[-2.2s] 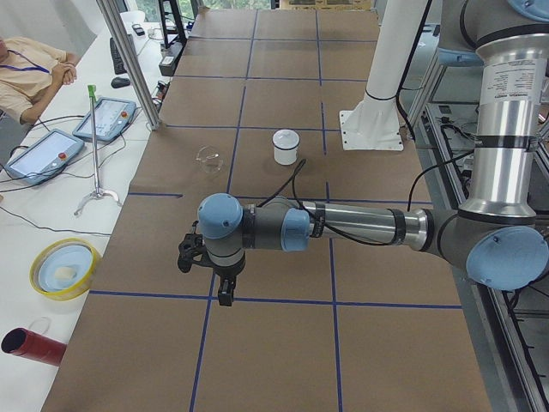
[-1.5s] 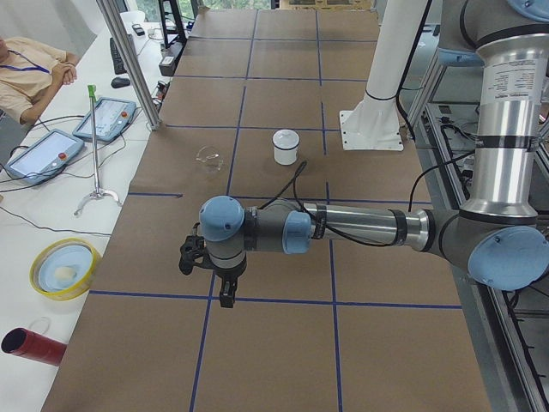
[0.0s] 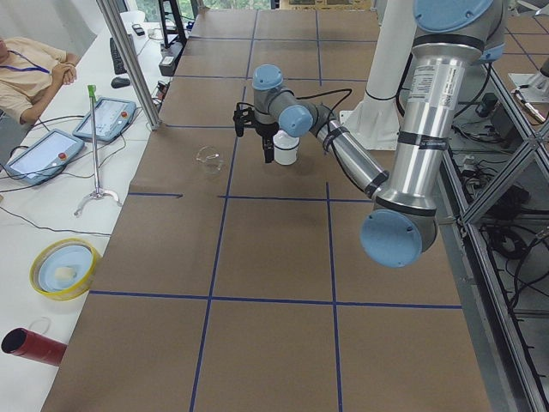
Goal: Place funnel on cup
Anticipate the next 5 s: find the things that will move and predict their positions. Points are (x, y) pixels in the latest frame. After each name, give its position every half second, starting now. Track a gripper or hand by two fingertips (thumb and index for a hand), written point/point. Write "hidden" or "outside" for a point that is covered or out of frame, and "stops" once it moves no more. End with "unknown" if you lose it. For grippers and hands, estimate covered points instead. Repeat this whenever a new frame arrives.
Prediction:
white round lid: (286, 138) (286, 138) (286, 138) (286, 138) (286, 138) (286, 137) (286, 136) (281, 133) (274, 131) (279, 150) (283, 169)
human hand on the left: (63, 64)/(73, 68) (63, 64)/(73, 67) (63, 64)/(73, 67) (63, 64)/(73, 67) (63, 64)/(73, 67) (63, 64)/(73, 67) (63, 64)/(73, 67) (63, 64)/(73, 67) (62, 63)/(72, 67) (46, 59)/(56, 62) (30, 55)/(39, 57)
human hand on the right: (66, 75)/(66, 84) (66, 75)/(66, 84) (66, 75)/(66, 84) (66, 75)/(66, 84) (66, 75)/(66, 84) (66, 75)/(66, 84) (66, 75)/(66, 84) (66, 75)/(66, 84) (66, 74)/(67, 84) (70, 71)/(74, 78) (74, 67)/(82, 71)
robot's left gripper: (268, 163)/(266, 143) (278, 142)/(275, 127) (284, 142)/(281, 129) (285, 141)/(283, 130) (286, 140)/(284, 130) (288, 140)/(286, 131) (288, 137)/(287, 132) (285, 128)/(283, 123) (277, 130)/(275, 124) (281, 151)/(279, 145) (287, 170)/(285, 164)

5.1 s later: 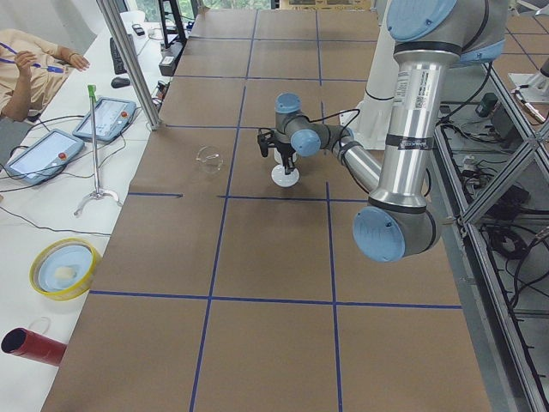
human hand on the left: (25, 53)/(34, 56) (25, 58)/(35, 62) (30, 65)/(40, 70) (50, 83)/(60, 86) (55, 86)/(64, 90) (56, 84)/(63, 90) (59, 85)/(68, 89) stops
human hand on the right: (75, 66)/(84, 70) (75, 66)/(84, 70) (75, 67)/(84, 70) (71, 72)/(82, 70) (64, 77)/(75, 74) (57, 82)/(66, 80) (55, 88)/(64, 89) outside outside outside outside
robot's left gripper: (288, 175)/(286, 168) (292, 182)/(290, 176) (292, 185)/(289, 172) (279, 174)/(273, 156) (243, 158)/(232, 140) (214, 154)/(201, 135) (203, 156)/(191, 139) (207, 156)/(195, 140) (208, 155)/(199, 142) (207, 156)/(200, 145) (206, 156)/(200, 147)

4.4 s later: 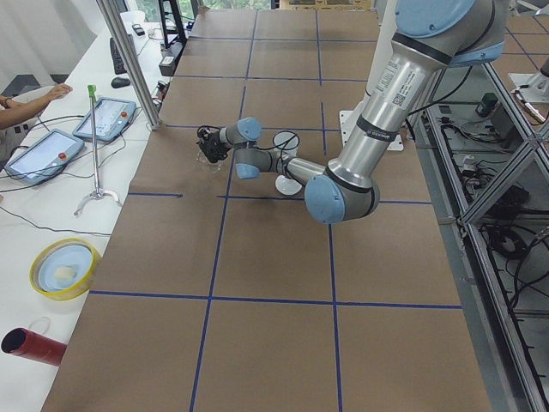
clear funnel: (210, 159) (210, 159) (214, 156) (228, 142) (242, 128) (262, 122) (284, 123) (289, 130) (288, 135) stops
human hand on the left: (63, 85)/(72, 88) (63, 85)/(72, 88) (62, 86)/(72, 89) (61, 87)/(70, 89) (59, 88)/(68, 90) (58, 88)/(67, 90) (58, 88)/(67, 89) (57, 87)/(67, 89) (57, 86)/(65, 89) (55, 82)/(63, 86) (52, 75)/(61, 79)
human hand on the right: outside outside (25, 102)/(30, 106) (24, 101)/(29, 105) (23, 101)/(28, 104) (27, 100)/(32, 103) (35, 99)/(40, 102) (44, 92)/(48, 97) (47, 89)/(50, 96) (50, 84)/(53, 92) (53, 76)/(56, 85)
robot's left gripper: (207, 155)/(200, 144) (207, 156)/(200, 147) (203, 150)/(202, 149) (204, 126)/(203, 125) (225, 111)/(224, 110) (255, 117)/(255, 117) (274, 119)/(273, 119) (281, 126)/(280, 126) (279, 132)/(278, 132) stops

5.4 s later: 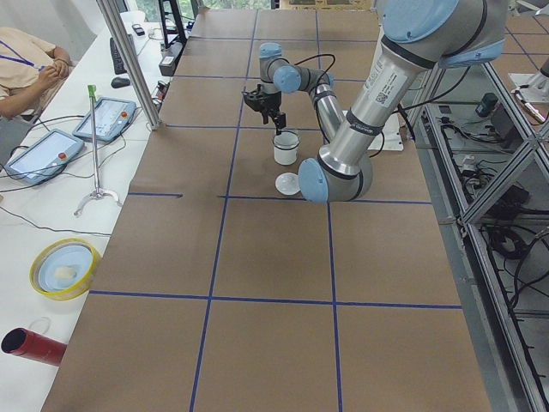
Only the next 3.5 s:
robot's left gripper: (279, 136)/(267, 126) (243, 148)/(239, 132) (206, 198)/(213, 177) (192, 284)/(204, 255) (203, 309)/(212, 276) (217, 307)/(223, 274) (220, 298)/(227, 267) (220, 298)/(227, 267)

